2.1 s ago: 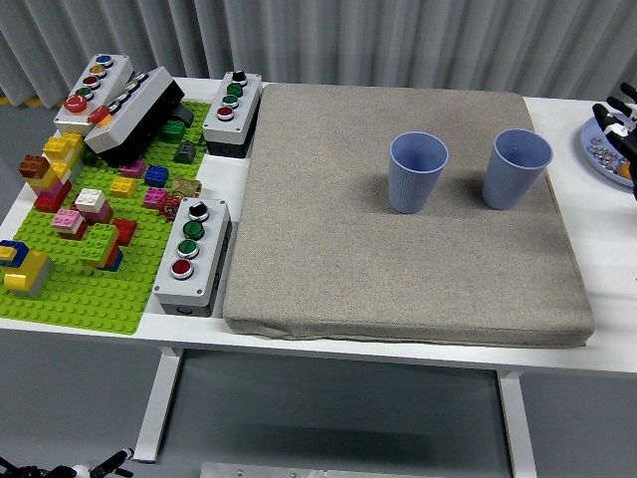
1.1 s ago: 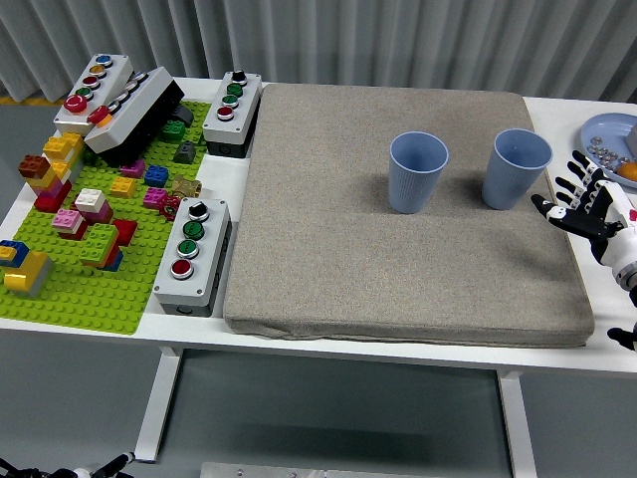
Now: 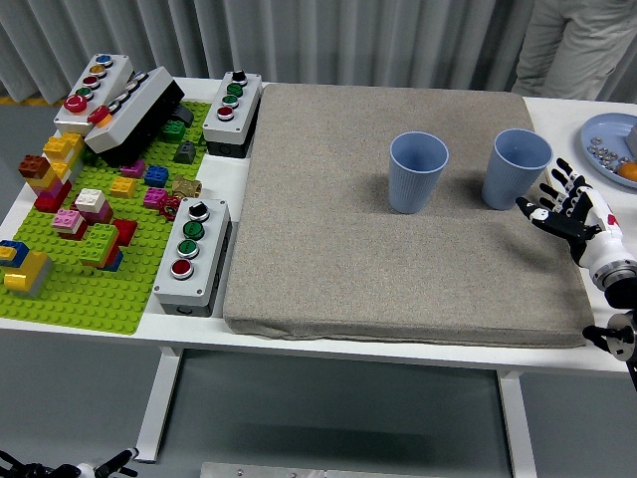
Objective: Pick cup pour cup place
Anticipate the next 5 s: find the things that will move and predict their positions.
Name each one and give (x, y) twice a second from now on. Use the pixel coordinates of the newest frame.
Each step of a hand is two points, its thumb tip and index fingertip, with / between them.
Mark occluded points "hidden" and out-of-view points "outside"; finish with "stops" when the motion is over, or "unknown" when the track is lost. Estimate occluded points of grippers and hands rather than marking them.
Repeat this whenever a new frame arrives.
blue plastic cup: (517, 168) (517, 168) (517, 168) (517, 168) (517, 168) (514, 169) (513, 165) (516, 142) (495, 123) (487, 119) (481, 120)
right robot hand: (519, 200)/(558, 160) (513, 195)/(554, 156) (506, 189)/(548, 155) (502, 182)/(542, 152) (499, 177)/(539, 148) (494, 177)/(536, 147) (494, 173)/(535, 143) (496, 156)/(537, 117) (478, 147)/(512, 92) (473, 149)/(492, 86) (469, 153)/(477, 88)

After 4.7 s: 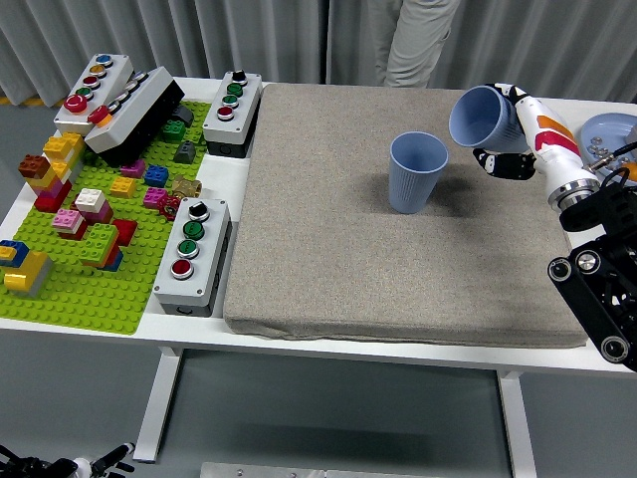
blue plastic cup: (488, 119) (477, 121) (468, 121) (467, 118) (470, 117) (473, 113) (474, 111) (470, 112) stops
right robot hand: (475, 151)/(486, 88) (466, 154)/(472, 89) (459, 154)/(460, 89) (458, 150)/(457, 84) (461, 149)/(457, 82) (465, 144)/(459, 77) (466, 142)/(457, 75) (464, 144)/(452, 77) (462, 145)/(447, 79) stops

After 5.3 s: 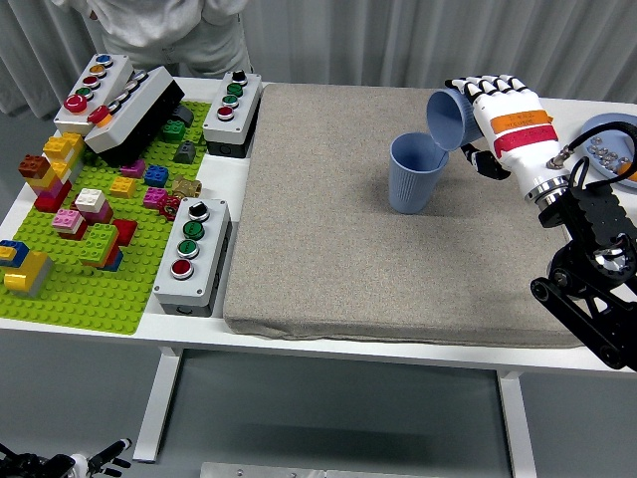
blue plastic cup: (468, 115) (473, 107) (496, 96) (516, 122) (517, 163) (506, 178) (499, 180) stops
right robot hand: (464, 147)/(446, 83) (466, 139)/(458, 73) (482, 124)/(502, 64) (498, 133)/(540, 98) (500, 168)/(543, 144) (489, 185)/(530, 159) (481, 190)/(522, 160) (476, 196)/(518, 162) (475, 208)/(521, 169) (514, 221)/(545, 167) (573, 120)/(601, 76)

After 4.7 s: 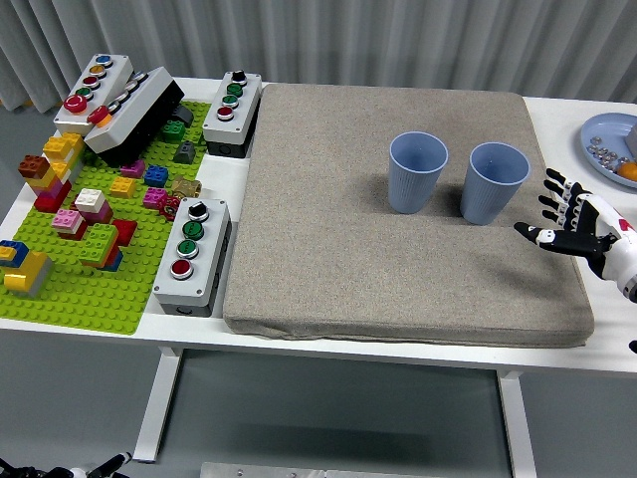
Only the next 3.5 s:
right robot hand: (517, 226)/(547, 171) (611, 49)/(635, 12) outside outside (635, 55)/(635, 20) (622, 58)/(629, 25) (622, 53)/(631, 20) (633, 49)/(635, 17)

